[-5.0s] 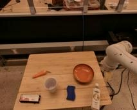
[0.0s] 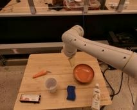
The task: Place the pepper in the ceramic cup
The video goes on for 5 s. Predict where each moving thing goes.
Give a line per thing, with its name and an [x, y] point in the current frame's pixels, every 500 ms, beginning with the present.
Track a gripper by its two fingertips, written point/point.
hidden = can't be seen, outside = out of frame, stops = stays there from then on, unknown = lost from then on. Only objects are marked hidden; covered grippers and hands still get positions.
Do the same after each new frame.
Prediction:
robot's right gripper: [72, 65]/[64, 53] [68, 65]/[59, 53] [64, 65]/[54, 54] [58, 66]/[48, 56] [56, 68]/[46, 58] [54, 69]/[43, 60] [52, 70]/[41, 61] [50, 70]/[38, 63] [49, 71]/[38, 64] [49, 71]/[37, 65] [49, 72]/[37, 66]

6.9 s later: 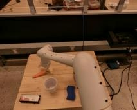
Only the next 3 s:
robot's right gripper: [50, 72]/[38, 67] [50, 72]/[39, 67] [49, 72]/[39, 66] [46, 73]/[38, 65] [46, 75]/[39, 66] [46, 76]/[40, 67] [43, 74]/[41, 71]

